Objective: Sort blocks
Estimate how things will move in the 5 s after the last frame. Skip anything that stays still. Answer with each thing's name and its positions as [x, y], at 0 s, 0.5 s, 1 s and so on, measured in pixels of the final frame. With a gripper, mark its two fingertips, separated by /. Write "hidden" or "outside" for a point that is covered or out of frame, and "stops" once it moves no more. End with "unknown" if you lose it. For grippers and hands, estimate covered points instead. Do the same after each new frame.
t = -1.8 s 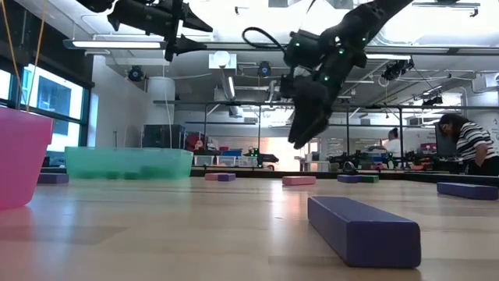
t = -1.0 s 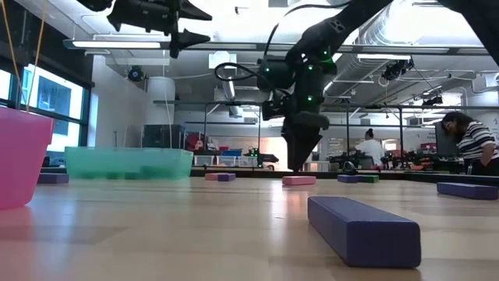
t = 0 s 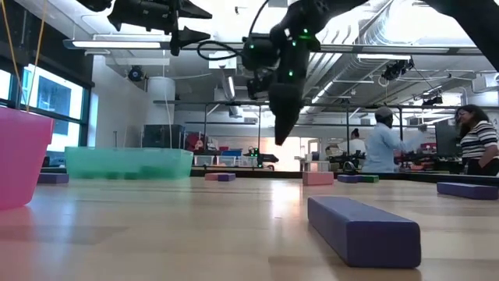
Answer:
pink block: [318, 178] [318, 178] [311, 178] [313, 178] [299, 153] [247, 60] hidden hidden hidden hidden hidden
robot's left gripper: [211, 36]/[212, 18] [211, 34]/[211, 16] [211, 35]/[211, 16] [211, 34]/[211, 16] [206, 11]/outside [191, 9]/outside outside outside outside outside outside
robot's right gripper: [278, 143]/[280, 144] [322, 161]/[319, 162] [315, 169]/[310, 168] [313, 177]/[310, 175] [308, 166]/[307, 166] [239, 45]/[239, 45] outside outside outside outside outside

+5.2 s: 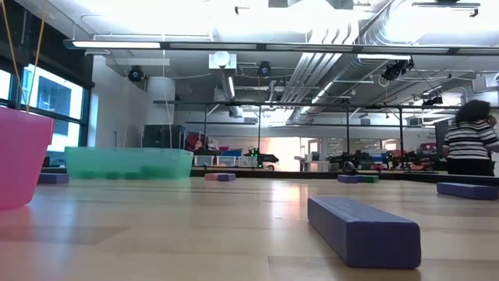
robot's left gripper: outside outside outside outside outside outside [172, 13]/outside [212, 116]/[227, 108] [200, 160]/[215, 160] [206, 171]/[222, 170] [206, 173]/[218, 173]
robot's right gripper: outside outside outside [402, 123]/[402, 123] [427, 38]/[427, 38] outside [220, 65]/[220, 65] [270, 28]/[270, 28] [275, 29]/[275, 29] stops

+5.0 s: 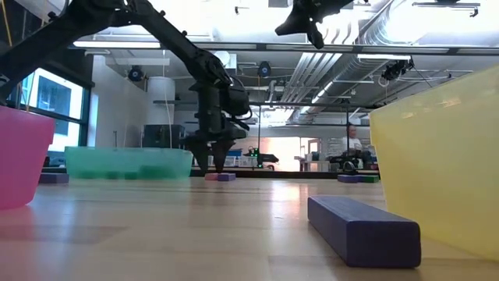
pink block: [214, 176] [214, 176] [213, 176] [214, 177] [218, 177] [219, 170] [220, 121] [161, 58] [70, 17] hidden hidden
purple block: [226, 177] [226, 177] [227, 177] [229, 177] [231, 177] [236, 177] [242, 178] stops
robot's left gripper: [206, 173]/[218, 173] [204, 173]/[215, 173] [209, 175]/[217, 176] [209, 175]/[219, 176] [215, 176]/[223, 177] [216, 183]/[223, 183] [222, 130]/[224, 129] [193, 45]/[194, 43] outside outside outside
robot's right gripper: [276, 33]/[276, 33] [276, 33]/[276, 33] [275, 31]/[275, 31] [275, 32]/[275, 32] [275, 32]/[275, 32] [272, 36]/[272, 36] [267, 28]/[267, 28] [266, 25]/[266, 25] outside outside outside

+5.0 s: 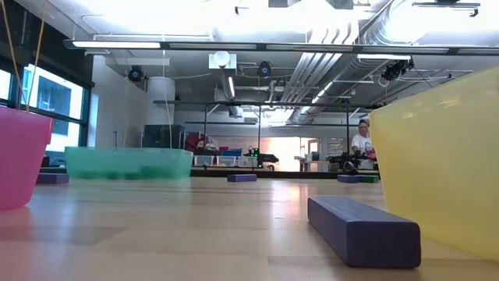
robot's left gripper: outside outside [169, 14]/outside [207, 16]/outside [219, 16]/outside [218, 3]/outside outside outside outside outside [201, 5]/outside
robot's right gripper: outside [371, 9]/[372, 12] [459, 119]/[481, 113] [442, 174]/[483, 178] [456, 198]/[496, 200] [401, 142]/[405, 143] outside outside outside outside [241, 103]/[264, 119]

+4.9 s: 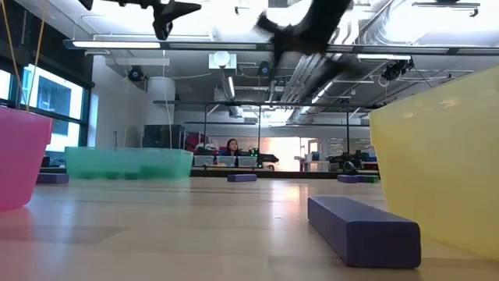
purple block: [242, 178] [242, 178] [243, 178] [244, 178] [336, 112] [434, 41] hidden hidden hidden hidden hidden
robot's left gripper: [201, 6]/outside outside outside outside outside outside outside outside outside outside outside
robot's right gripper: [268, 90]/[296, 105] [226, 154]/[246, 166] [224, 177]/[245, 184] [246, 178]/[249, 178] [312, 80]/[314, 80] outside outside outside outside outside outside

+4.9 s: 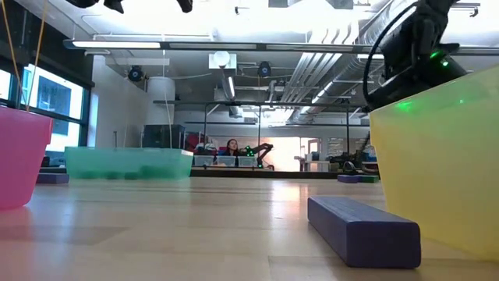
green block: hidden hidden hidden hidden hidden hidden [352, 185] [342, 182] stops
robot's right gripper: outside outside outside outside outside [460, 194]/[460, 194] [346, 180]/[346, 180] [342, 170]/[342, 170] [316, 118]/[316, 118] [321, 147]/[340, 150] [330, 172]/[356, 171]

